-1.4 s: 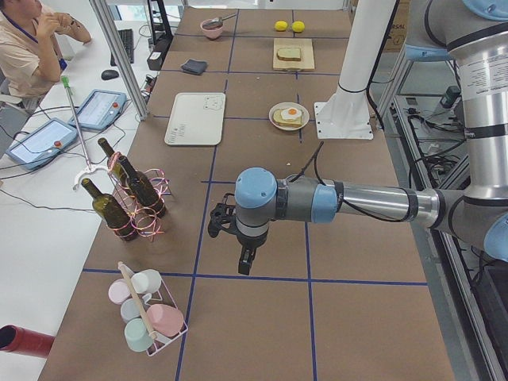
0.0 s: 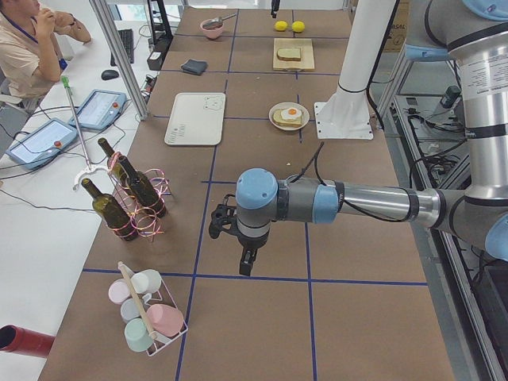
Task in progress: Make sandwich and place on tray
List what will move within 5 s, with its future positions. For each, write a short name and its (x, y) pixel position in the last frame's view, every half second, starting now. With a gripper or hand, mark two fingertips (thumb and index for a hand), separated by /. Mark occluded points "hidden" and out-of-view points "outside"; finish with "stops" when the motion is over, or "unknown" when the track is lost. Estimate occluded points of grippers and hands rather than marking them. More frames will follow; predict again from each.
plain bread slice: (289, 54) (289, 54) (289, 54) (289, 54) (289, 54) (290, 55) (291, 54) (286, 69) (287, 86) (288, 104) (289, 111)
left gripper: (245, 275)/(245, 271) (244, 275)/(245, 271) (244, 274)/(245, 270) (244, 274)/(245, 270) (244, 274)/(245, 270) (245, 275)/(245, 271) (245, 276)/(245, 272) (247, 280)/(248, 276) (250, 282)/(250, 278) (252, 283)/(252, 279) (253, 286)/(254, 282)
right gripper: (274, 18)/(274, 16) (278, 31)/(278, 28) (282, 43)/(282, 40) (284, 48)/(284, 45) (285, 49)/(285, 46) (287, 50)/(287, 47) (287, 48)/(287, 45) (281, 63)/(282, 60) (282, 80)/(282, 77) (284, 97)/(284, 94) (281, 99)/(281, 96)
hand on the left: (35, 17)/(40, 10) (35, 18)/(40, 10) (34, 19)/(40, 11) (59, 25)/(65, 18) (94, 34)/(101, 29) (124, 41)/(132, 37) (124, 41)/(131, 37) (54, 16)/(60, 10) (41, 13)/(46, 6) (37, 15)/(42, 7) (36, 16)/(40, 8)

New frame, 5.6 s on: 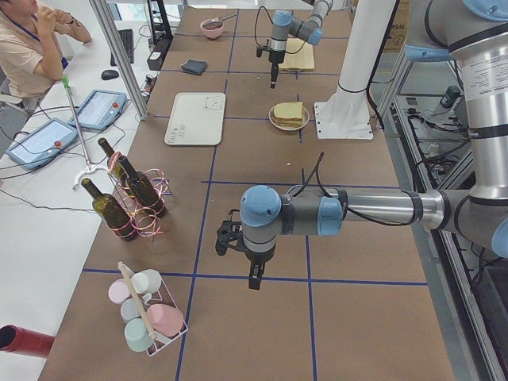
left gripper: (254, 289)/(255, 285) (246, 281)/(247, 277) (236, 270)/(237, 267) (219, 247)/(222, 244) (193, 186)/(198, 186) (193, 148)/(198, 150) (225, 140)/(229, 141) (258, 133)/(261, 132) (281, 131)/(283, 129) (290, 132)/(291, 129) (290, 130)/(291, 127)
right gripper: (272, 88)/(273, 85) (260, 61)/(260, 58) (254, 35)/(254, 32) (264, 13)/(264, 10) outside outside outside outside outside outside outside
hand on the left: (36, 16)/(40, 8) (36, 16)/(40, 8) (36, 17)/(40, 9) (41, 21)/(46, 14) (81, 52)/(88, 51) (105, 70)/(113, 72) (107, 69)/(115, 72) stops
hand on the right: (56, 21)/(52, 13) (56, 21)/(52, 13) (56, 21)/(53, 13) (56, 21)/(53, 13) (54, 17)/(49, 9) (53, 14)/(47, 6) stops

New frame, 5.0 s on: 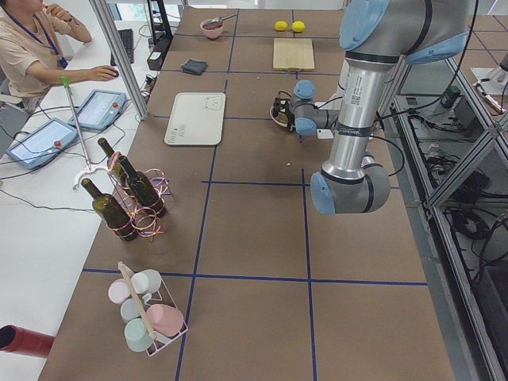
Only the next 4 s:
plain bread slice: (289, 110) (253, 104) (217, 99) (201, 105) (198, 109) stops
round white plate: (290, 114) (254, 109) (219, 104) (204, 110) (201, 114) stops
bread slice with fried egg: (289, 115) (253, 110) (217, 105) (202, 111) (199, 115) stops
left gripper: (290, 130)/(291, 127) (253, 124)/(254, 121) (215, 118)/(217, 115) (198, 121)/(200, 118) (199, 127)/(202, 126) (208, 134)/(211, 134) (221, 168)/(224, 168) (239, 224)/(241, 222) (257, 279)/(259, 276)
hand on the right: (50, 15)/(44, 7) (52, 15)/(47, 7) (53, 14)/(49, 6) (56, 7)/(51, 2) stops

